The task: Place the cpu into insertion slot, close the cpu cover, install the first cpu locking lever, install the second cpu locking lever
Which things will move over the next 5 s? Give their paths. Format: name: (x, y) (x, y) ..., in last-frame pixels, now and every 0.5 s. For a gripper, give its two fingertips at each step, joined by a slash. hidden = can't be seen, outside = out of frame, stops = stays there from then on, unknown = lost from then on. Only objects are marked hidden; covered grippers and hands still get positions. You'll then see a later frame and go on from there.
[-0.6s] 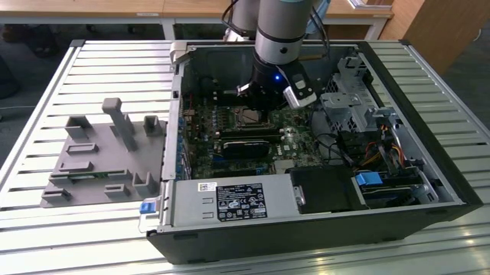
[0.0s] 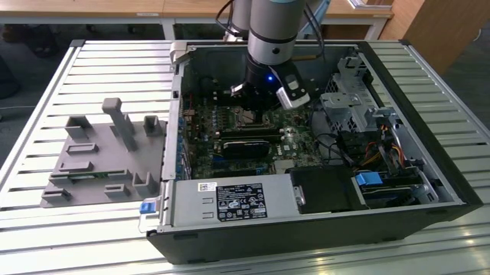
gripper: (257, 125)/(256, 125) (251, 125)/(250, 125) (249, 126)/(248, 126) (249, 126)/(248, 126) (247, 127)/(246, 127) (245, 128)/(244, 128) (244, 130)/(243, 130) (243, 131)/(243, 131) stops

